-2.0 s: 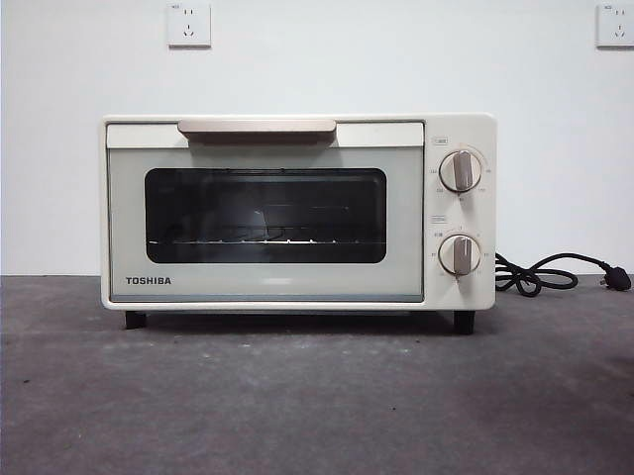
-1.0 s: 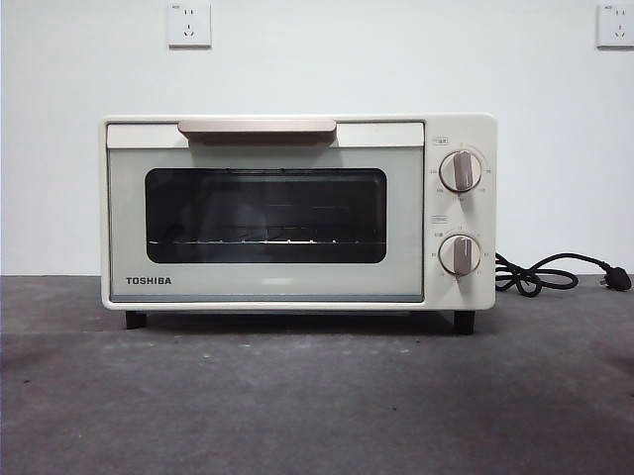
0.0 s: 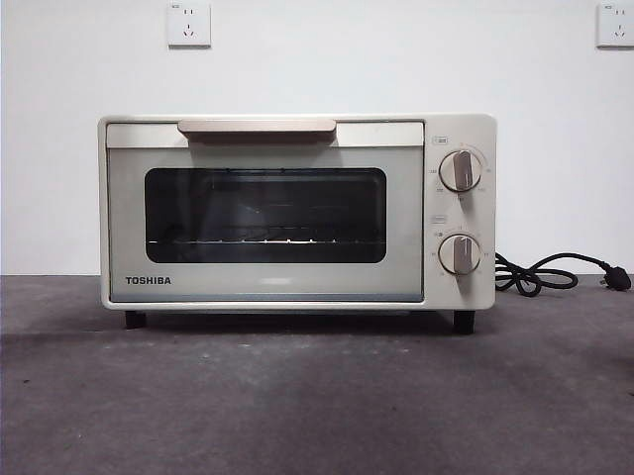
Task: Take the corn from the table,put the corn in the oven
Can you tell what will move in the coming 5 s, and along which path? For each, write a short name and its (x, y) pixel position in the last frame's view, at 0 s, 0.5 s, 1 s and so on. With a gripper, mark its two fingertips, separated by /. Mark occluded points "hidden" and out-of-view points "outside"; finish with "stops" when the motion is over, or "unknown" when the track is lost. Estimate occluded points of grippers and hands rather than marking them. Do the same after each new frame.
yellow corn cob: hidden hidden hidden hidden (632, 302) (631, 172) hidden hidden hidden hidden hidden
oven door with glass window: (266, 212) (266, 212) (266, 212) (266, 212) (266, 212) (266, 212) (266, 212) (266, 212) (265, 212) (265, 212) (252, 231)
left gripper: outside outside outside outside outside outside (218, 52)/(223, 47) (239, 76)/(244, 70) (249, 113)/(255, 108) (247, 122)/(255, 119) (229, 193)/(239, 189)

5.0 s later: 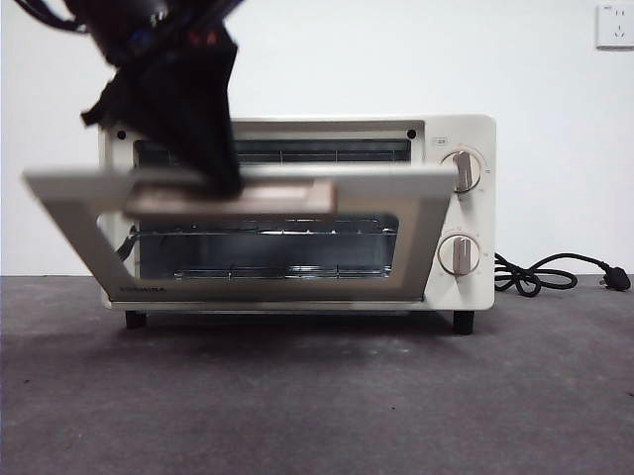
yellow corn cob: hidden hidden hidden hidden (279, 15) (224, 90) (238, 162) (265, 190) (288, 195) (301, 224) (314, 226)
oven door with glass window: (252, 232) (246, 335) (246, 328) stops
left gripper: (228, 196)/(239, 192) (231, 129)/(241, 124) outside outside outside outside outside outside outside outside outside
right gripper: outside outside outside outside outside (219, 113)/(246, 90) (235, 183)/(258, 153) (262, 210)/(284, 179) (285, 214)/(306, 184) (283, 228)/(312, 176) (277, 217)/(309, 159)

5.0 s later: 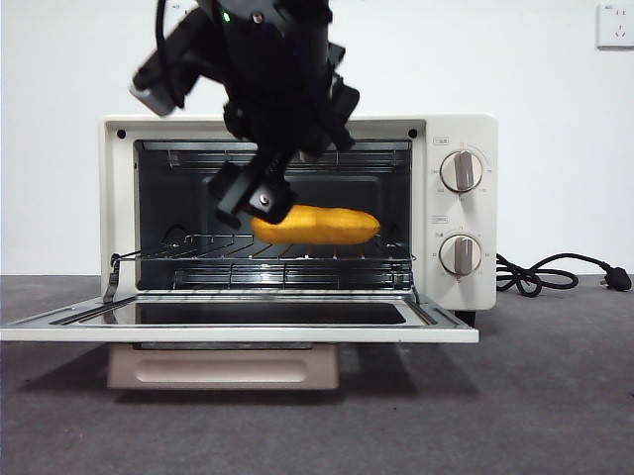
oven door with glass window: (246, 328) (246, 328) (246, 328) (246, 328) (246, 328) (246, 328) (246, 328) (244, 318) (251, 259) (262, 210) (265, 211)
left gripper: outside outside outside outside (74, 113)/(81, 106) (8, 221)/(14, 214) (16, 343)/(23, 336) (37, 359)/(46, 352) (53, 269)/(60, 262) (68, 153)/(73, 146) (57, 85)/(62, 79)
right gripper: (276, 217)/(309, 158) (291, 131)/(332, 86) outside outside outside outside outside outside outside outside outside

